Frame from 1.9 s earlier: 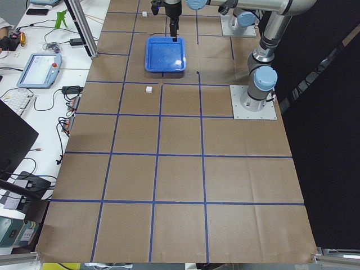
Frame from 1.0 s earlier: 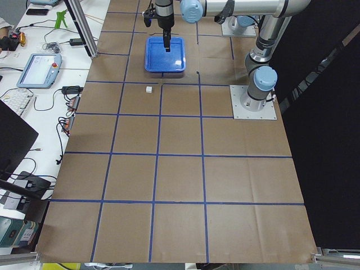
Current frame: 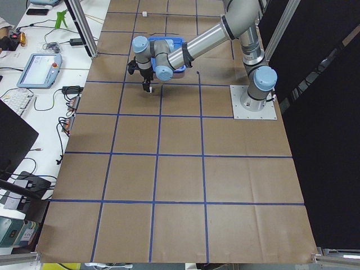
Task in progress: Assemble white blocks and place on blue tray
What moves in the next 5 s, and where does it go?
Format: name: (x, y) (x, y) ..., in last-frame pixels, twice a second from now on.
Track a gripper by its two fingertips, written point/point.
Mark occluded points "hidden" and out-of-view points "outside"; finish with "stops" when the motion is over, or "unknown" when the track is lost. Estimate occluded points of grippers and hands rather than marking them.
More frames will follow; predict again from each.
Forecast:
white block: (149, 89) (149, 89) (149, 89) (150, 85) (152, 78) (158, 64) (164, 59) (169, 55) stops
robot's left gripper: (149, 91)/(152, 80) (151, 93)/(153, 83) (151, 93)/(153, 86) (150, 91)/(152, 87) (152, 82)/(155, 78) (156, 67)/(161, 65) (163, 60)/(168, 59) (168, 59)/(173, 58) (167, 57)/(172, 57) (166, 58)/(172, 57) (163, 51)/(174, 50)
robot's right gripper: outside outside outside outside (149, 1)/outside (150, 10)/(139, 9) (150, 14)/(139, 13) (151, 16)/(142, 15) (149, 17)/(143, 16) (147, 15)/(143, 14) (146, 8)/(142, 8)

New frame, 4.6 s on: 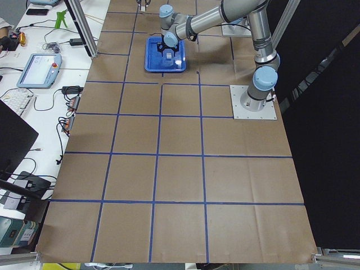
white block: (143, 8) (147, 8) (152, 8) (156, 20) (161, 33) (165, 44) (168, 49) (170, 52) stops
robot's left gripper: (164, 57)/(174, 57) (163, 47)/(175, 46) (168, 34)/(182, 30) (171, 30)/(186, 25) (168, 36)/(179, 28) (168, 35)/(172, 24) (171, 33)/(171, 22) stops
robot's right gripper: (147, 13)/(142, 13) (148, 8)/(143, 7) (156, 13)/(151, 13) (159, 27)/(154, 27) (164, 42)/(159, 41) (170, 48)/(165, 47) (172, 53)/(167, 52) (173, 56)/(168, 55) stops

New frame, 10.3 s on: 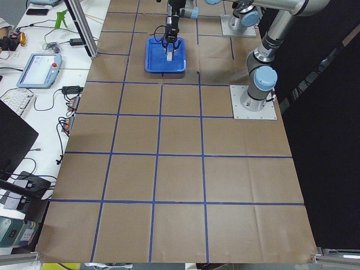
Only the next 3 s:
robot's right gripper: (173, 57)/(168, 56) (174, 52)/(162, 49) (174, 41)/(162, 39) (170, 27)/(161, 24) (166, 9)/(161, 3) outside outside

